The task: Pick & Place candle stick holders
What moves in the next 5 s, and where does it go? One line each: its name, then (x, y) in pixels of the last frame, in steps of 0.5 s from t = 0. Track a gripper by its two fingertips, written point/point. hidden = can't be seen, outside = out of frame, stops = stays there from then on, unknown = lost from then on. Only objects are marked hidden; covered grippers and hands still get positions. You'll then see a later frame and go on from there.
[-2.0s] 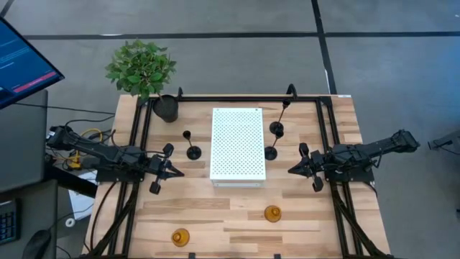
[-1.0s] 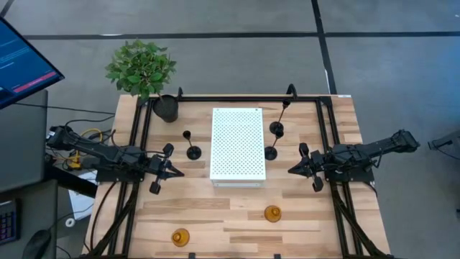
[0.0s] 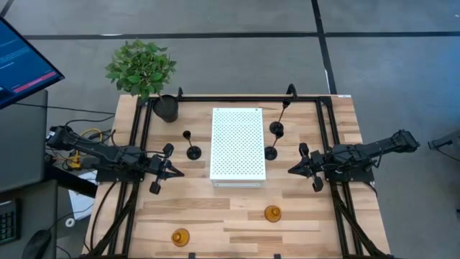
right gripper: (288, 170)/(288, 172) (288, 170)/(288, 172) (288, 163)/(288, 165) (288, 151)/(288, 152) (289, 139)/(289, 140) (288, 132)/(288, 134) (288, 124)/(286, 128) (288, 118)/(284, 123) (287, 113)/(281, 119) (281, 113)/(276, 118) (280, 119)/(275, 126)

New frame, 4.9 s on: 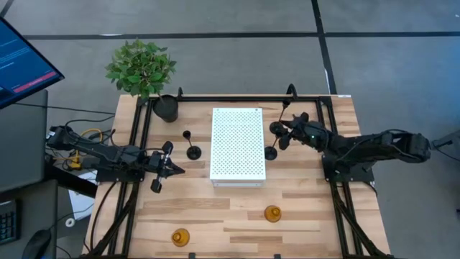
black candlestick holder: (280, 118) (280, 118) (280, 118) (281, 117) (280, 108) (273, 100) (256, 99) (251, 101) stops
right gripper: (280, 120)/(275, 127) (282, 114)/(278, 120) (285, 108)/(281, 112) (284, 108)/(282, 110) (282, 100)/(281, 101) (275, 92)/(274, 94) (258, 91)/(257, 93) (252, 92)/(251, 94) (249, 94)/(249, 96) (250, 92)/(250, 95) (258, 91)/(256, 98)

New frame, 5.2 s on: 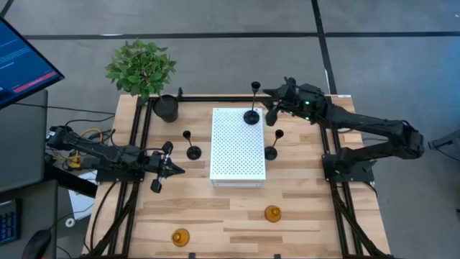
right gripper: (262, 90)/(260, 101) (287, 103)/(284, 112) (292, 127)/(290, 134) (287, 139)/(286, 146) (287, 141)/(287, 148) (288, 143)/(287, 149) (287, 146)/(286, 150) (285, 147)/(285, 151) (283, 148)/(283, 150) (280, 148)/(280, 151) (277, 147)/(277, 153)

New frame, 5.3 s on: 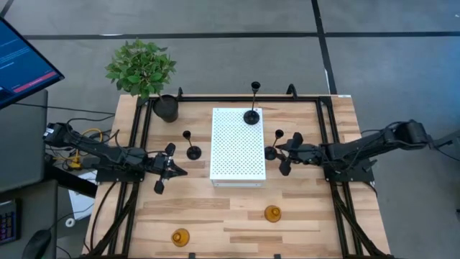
black candlestick holder: (274, 145) (274, 145) (275, 144) (275, 144) (273, 140) (272, 137) (266, 133) (252, 131) (244, 134) stops
left gripper: (188, 173)/(188, 174) (188, 173)/(188, 174) (188, 173)/(188, 174) (188, 173)/(188, 174) (193, 165)/(193, 166) (199, 157)/(199, 159) (207, 145)/(207, 147) (232, 129)/(232, 131) (239, 126)/(239, 131) (243, 125)/(243, 131) (247, 124)/(247, 132)
right gripper: (275, 147)/(275, 154) (274, 146)/(275, 152) (274, 145)/(274, 149) (273, 145)/(273, 147) (272, 142)/(272, 144) (270, 138)/(270, 141) (265, 135)/(265, 137) (249, 132)/(249, 135) (241, 135)/(241, 137) stops

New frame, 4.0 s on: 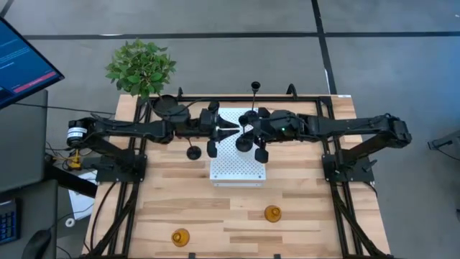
black candlestick holder: (244, 134) (243, 132) (242, 131) (242, 130) (242, 130) (242, 130) (240, 128) (232, 111) (226, 104) stops
left gripper: (239, 126)/(239, 131) (243, 125)/(243, 131) (247, 124)/(247, 132) (248, 123)/(247, 131) (248, 125)/(248, 127) (248, 125)/(248, 127) (246, 122)/(246, 124) (238, 104)/(238, 106) (230, 96)/(231, 98) (226, 95)/(227, 96) (226, 95)/(227, 97)
right gripper: (241, 135)/(241, 137) (240, 133)/(240, 136) (240, 132)/(240, 134) (239, 132)/(239, 134) (239, 132)/(239, 134) (239, 129)/(239, 135) (251, 131)/(250, 137) (267, 148)/(267, 150) (269, 155)/(269, 157) stops

